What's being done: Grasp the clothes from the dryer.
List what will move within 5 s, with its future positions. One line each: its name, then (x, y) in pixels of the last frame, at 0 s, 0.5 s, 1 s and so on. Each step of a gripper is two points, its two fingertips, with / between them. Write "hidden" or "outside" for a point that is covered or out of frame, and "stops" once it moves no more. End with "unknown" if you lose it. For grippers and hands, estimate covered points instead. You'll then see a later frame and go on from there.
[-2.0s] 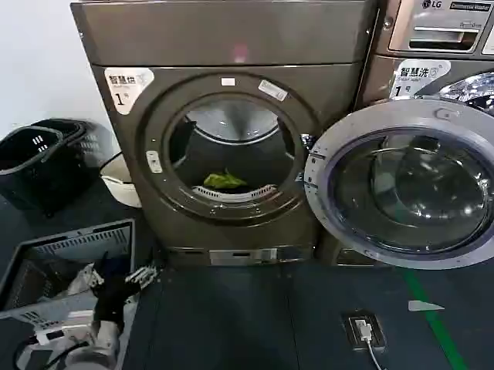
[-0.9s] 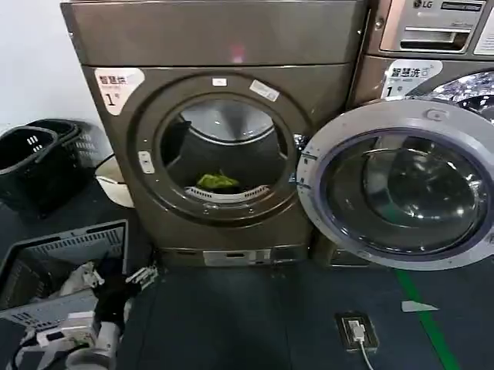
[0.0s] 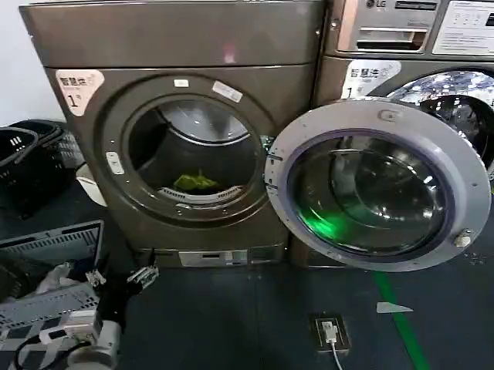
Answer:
yellow-green garment: (194, 183) (188, 183) (187, 188) (186, 192) (183, 199) (182, 206) (180, 214) stops
robot's left gripper: (115, 251)/(149, 249) (116, 252)/(150, 250) (117, 252)/(151, 249) (121, 248)/(155, 247) (129, 244)/(162, 244) (136, 243)/(168, 243) (137, 243)/(170, 243) (148, 234)/(180, 235) (165, 211)/(194, 212) (179, 184)/(204, 185) (189, 164)/(211, 165)

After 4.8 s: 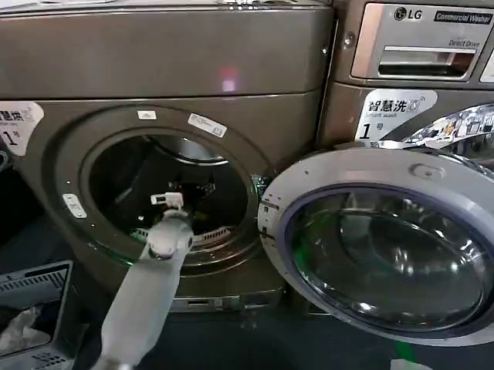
yellow-green garment: (181, 216) (181, 216) (181, 216) (181, 216) (181, 216) (181, 216) (181, 216) (181, 216) (181, 216) (187, 215) (202, 208)
robot's left gripper: (186, 171)/(210, 172) (192, 159)/(214, 160) (198, 161)/(218, 165) (213, 171)/(228, 183) (223, 188)/(230, 206) (210, 200)/(209, 220) (188, 202)/(183, 221) (181, 207)/(174, 225) (175, 220)/(175, 220) (182, 219)/(182, 219) (202, 207)/(202, 207)

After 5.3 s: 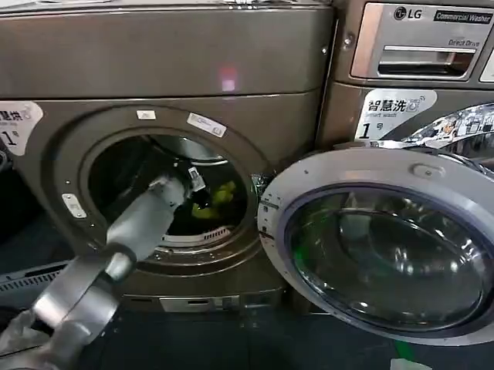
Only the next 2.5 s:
yellow-green garment: (212, 200) (207, 188) (201, 175) (184, 179) (178, 182) (178, 181)
robot's left gripper: (213, 198)/(213, 198) (215, 178)/(215, 178) (198, 171)/(198, 171) (182, 179)/(182, 179) stops

